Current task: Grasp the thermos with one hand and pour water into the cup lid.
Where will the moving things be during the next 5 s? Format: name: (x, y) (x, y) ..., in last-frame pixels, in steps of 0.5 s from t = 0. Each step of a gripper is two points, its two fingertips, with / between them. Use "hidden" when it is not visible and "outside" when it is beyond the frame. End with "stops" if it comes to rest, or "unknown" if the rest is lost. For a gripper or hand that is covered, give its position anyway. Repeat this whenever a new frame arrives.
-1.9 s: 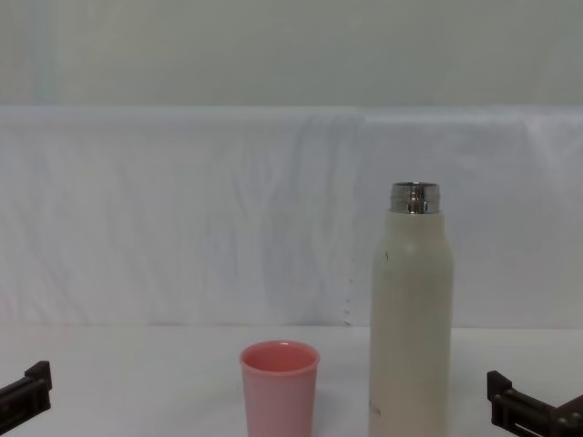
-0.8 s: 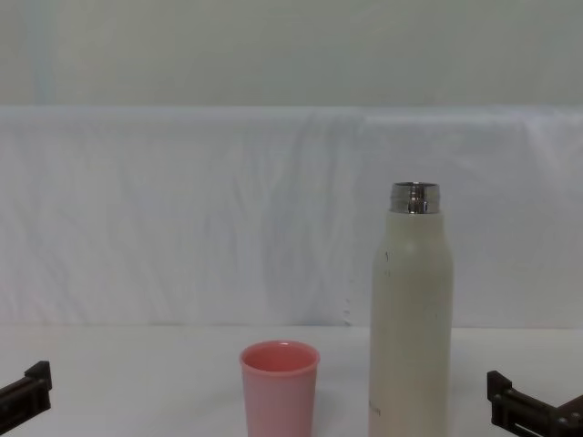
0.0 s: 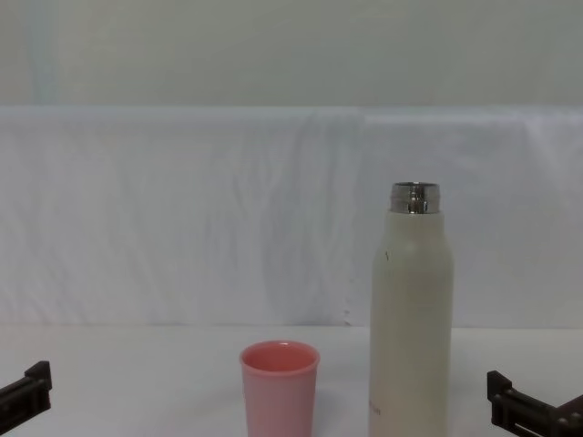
robot's right gripper: (491, 371)/outside (491, 348)/outside (485, 345)/(572, 337) (466, 355)/(543, 349) (440, 353)/(511, 345) (417, 345)/(486, 332) (404, 334)/(470, 320) (395, 332)/(461, 318) (388, 329)/(452, 315) (384, 327)/(446, 314) (375, 321)/(437, 308)

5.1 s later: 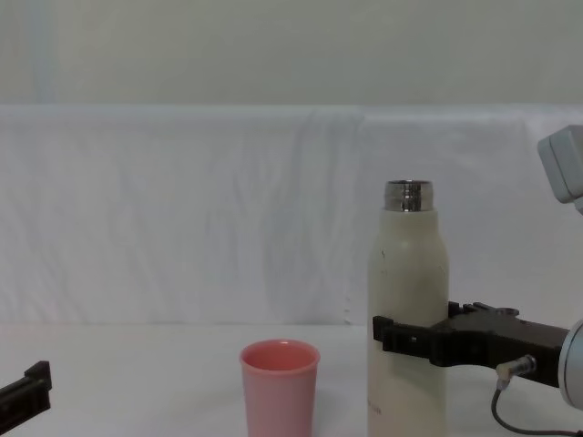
cream thermos bottle: (408, 322) (408, 322) (409, 322) (409, 321) (410, 321) (411, 319) (413, 318) (414, 316) (445, 300) (468, 305) (473, 328)
robot's right gripper: (373, 320)/(435, 308) (369, 322)/(431, 309) (372, 322)/(434, 311) (370, 322)/(432, 311) (368, 321)/(430, 310) (370, 320)/(428, 310) (370, 320)/(428, 310) (375, 314)/(434, 303) (403, 303)/(464, 285) (427, 321)/(485, 288) (432, 344)/(484, 299)

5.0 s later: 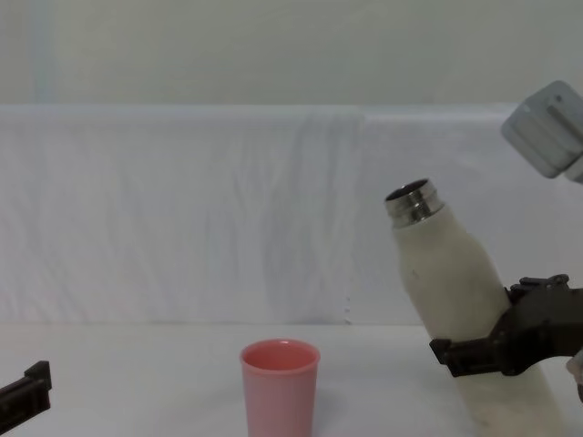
cream thermos bottle: (473, 328) (465, 323) (458, 319) (450, 315) (443, 316) (435, 315) (433, 319) (431, 324) (428, 331) stops
robot's right gripper: (432, 344)/(484, 299) (427, 353)/(473, 300) (421, 343)/(461, 287) (419, 340)/(452, 279) (415, 345)/(444, 280) (408, 345)/(436, 280) (410, 351)/(432, 282) (410, 357)/(427, 285) (410, 365)/(422, 292) stops

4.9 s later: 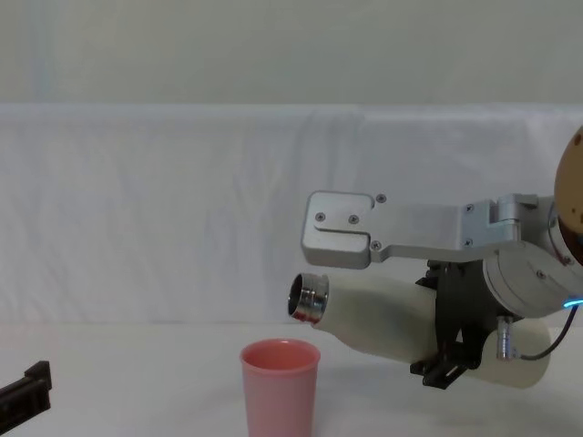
cream thermos bottle: (426, 330) (429, 330) (432, 329) (435, 327) (435, 324) (433, 320) (432, 318) stops
robot's right gripper: (412, 367)/(419, 292) (417, 367)/(421, 291) (420, 366)/(423, 290) (426, 365)/(425, 289) (429, 366)/(424, 289) (426, 360)/(420, 284) (427, 359)/(418, 283) stops

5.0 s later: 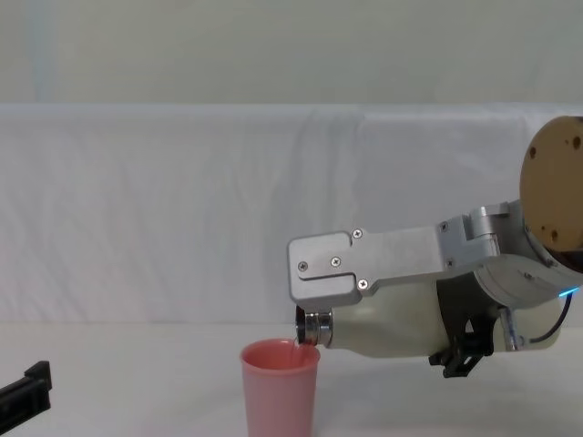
cream thermos bottle: (434, 316) (434, 316) (433, 314) (432, 306) (445, 280) (460, 252) (463, 254) (465, 258) (461, 271) (456, 282) (443, 290)
robot's right gripper: (430, 357)/(421, 281) (430, 357)/(420, 281) (430, 357)/(420, 281) (425, 346)/(423, 270) (424, 315)/(446, 243) (426, 279)/(475, 223) (424, 273)/(479, 227) (423, 269)/(483, 240) (417, 280)/(479, 263) (415, 280)/(475, 272) (402, 287)/(461, 281)

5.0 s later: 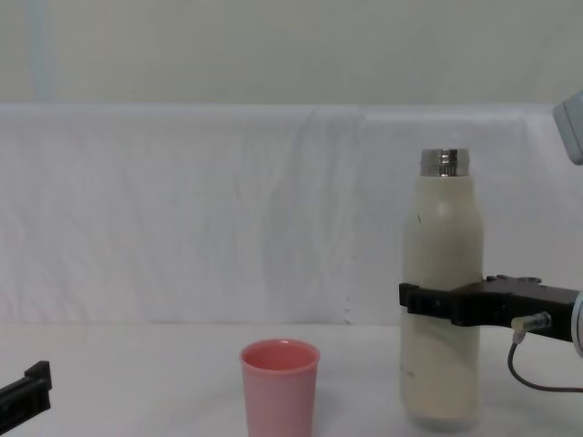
cream thermos bottle: (443, 290) (427, 299) (414, 307) (414, 310) (413, 312) (412, 315) stops
robot's right gripper: (402, 287)/(461, 281) (379, 298)/(437, 290) (375, 306)/(433, 296) (374, 310)/(431, 300) (373, 311)/(431, 302) (371, 315)/(429, 304) stops

